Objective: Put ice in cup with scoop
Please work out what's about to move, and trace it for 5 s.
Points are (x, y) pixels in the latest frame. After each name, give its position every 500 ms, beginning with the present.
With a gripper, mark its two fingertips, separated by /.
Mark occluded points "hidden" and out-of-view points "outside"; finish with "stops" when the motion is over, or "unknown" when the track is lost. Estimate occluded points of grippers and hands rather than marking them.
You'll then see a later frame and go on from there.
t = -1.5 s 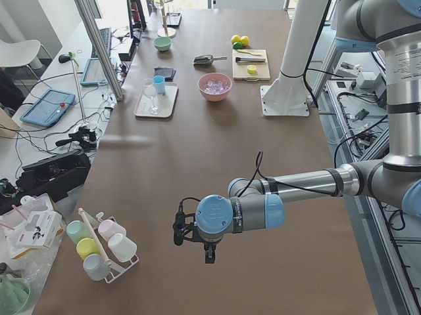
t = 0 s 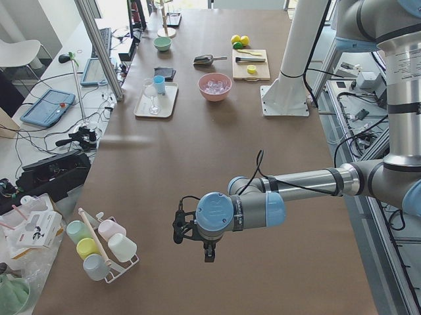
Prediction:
robot's left gripper: (209, 253)/(210, 225) (207, 250)/(208, 223) (207, 251)/(208, 224) (207, 252)/(208, 225) (202, 247)/(205, 220) (195, 231)/(202, 207) (186, 202)/(201, 186) (186, 165)/(204, 155) (188, 137)/(206, 133) (195, 126)/(212, 125) (199, 113)/(215, 113)
robot's right gripper: (212, 1)/outside (212, 1)/outside (211, 3)/outside (210, 14)/(209, 8) (211, 29)/(211, 23) (214, 44)/(214, 37) (219, 54)/(219, 46) (221, 62)/(221, 54) (221, 63)/(221, 56) (222, 63)/(222, 58) (222, 61)/(222, 60)

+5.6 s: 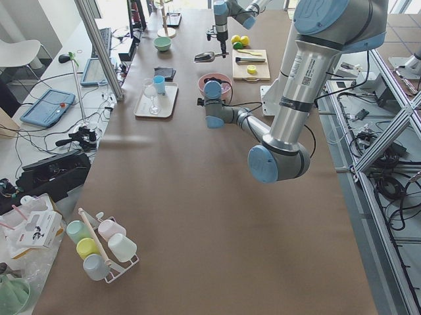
metal scoop: (207, 57) (206, 49) (204, 40) (204, 33) (210, 41) (215, 49) (218, 54) (219, 59) (219, 63) (219, 67) (218, 71)
robot's left gripper: (203, 105)/(218, 106) (204, 104)/(220, 106) (204, 104)/(219, 105) (204, 103)/(219, 104) (204, 103)/(219, 104) (209, 104)/(224, 105) (212, 110)/(228, 111) stops
robot's right gripper: (224, 57)/(224, 55) (218, 39)/(217, 37) (216, 29)/(214, 27) (220, 23)/(218, 21) (227, 26)/(224, 25) (229, 31)/(226, 30) (230, 35)/(227, 34) (229, 33)/(225, 32) (229, 38)/(226, 37) (227, 44)/(224, 43) (227, 49)/(224, 48)

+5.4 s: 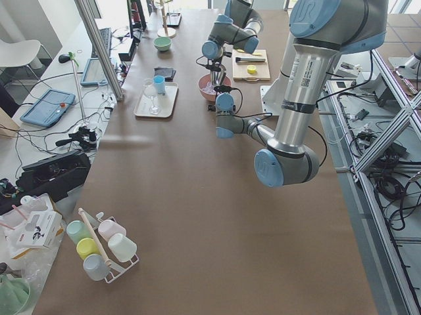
robot's left gripper: (213, 109)/(228, 109) (210, 107)/(225, 107) (208, 103)/(223, 103) (205, 101)/(219, 101) (204, 100)/(218, 100) (204, 98)/(218, 98) stops
robot's right gripper: (226, 53)/(223, 52) (224, 58)/(220, 57) (224, 58)/(221, 57) (223, 60)/(220, 60) stops

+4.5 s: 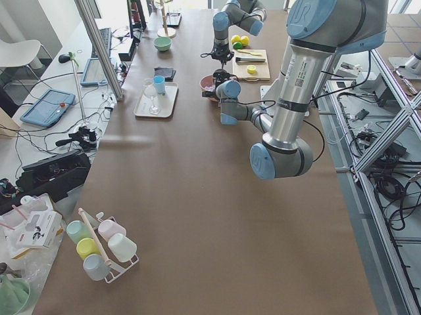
metal scoop: (221, 76) (218, 75) (216, 74) (215, 74) (215, 72) (216, 70) (215, 69) (213, 68) (210, 66) (206, 64) (195, 58)
robot's left gripper: (205, 95)/(220, 95) (206, 96)/(221, 97) (207, 96)/(222, 97) (207, 96)/(222, 97) (207, 96)/(221, 97) (204, 97)/(218, 98) (198, 104)/(213, 104) (188, 115)/(204, 114) (181, 140)/(198, 135) (179, 172)/(195, 160) (181, 194)/(194, 177)
robot's right gripper: (226, 63)/(223, 63) (224, 63)/(220, 63) (222, 63)/(218, 63) (221, 63)/(218, 63) (221, 63)/(217, 63) (221, 63)/(217, 63) (221, 63)/(218, 63) (219, 64)/(216, 64) (218, 64)/(214, 64) (215, 64)/(212, 64) (209, 58)/(206, 58)

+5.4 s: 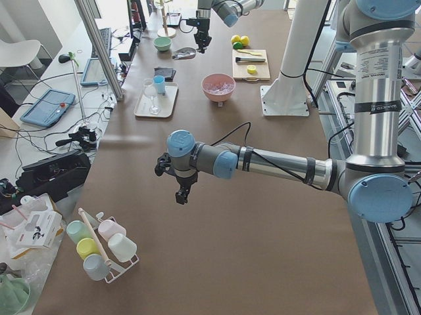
metal scoop: (185, 53) (181, 56) (176, 59) (172, 61) (172, 62) (172, 61) (171, 59) (176, 55) (184, 48) (191, 41) (196, 36)
robot's left gripper: (186, 202)/(195, 183) (193, 222)/(197, 200) (196, 229)/(197, 205) (204, 240)/(203, 215) (197, 235)/(197, 210) (193, 231)/(194, 206) stops
robot's right gripper: (203, 52)/(201, 52) (196, 49)/(195, 48) (193, 51)/(192, 49) (192, 52)/(191, 50) (192, 50)/(191, 48) (190, 48)/(189, 46) (190, 48)/(189, 46) (190, 48)/(189, 46) (198, 44)/(196, 42) (211, 36)/(210, 34) (215, 33)/(215, 31)

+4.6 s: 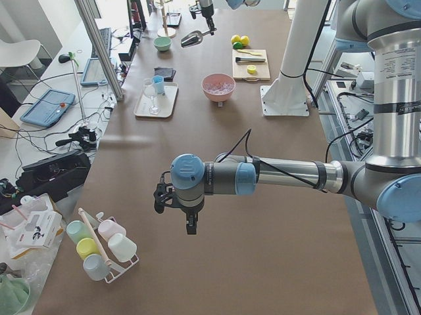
metal scoop: (193, 39) (197, 35) (200, 41) (202, 52) (204, 57) stops
robot's right gripper: (213, 34)/(212, 32) (216, 33)/(215, 31) (216, 41)/(216, 39) (218, 53)/(219, 52) (220, 58)/(221, 57) (221, 59)/(221, 58) (221, 60)/(221, 57) (221, 60)/(221, 54) (221, 58)/(221, 52) (220, 49)/(218, 42) (216, 35)/(214, 28)

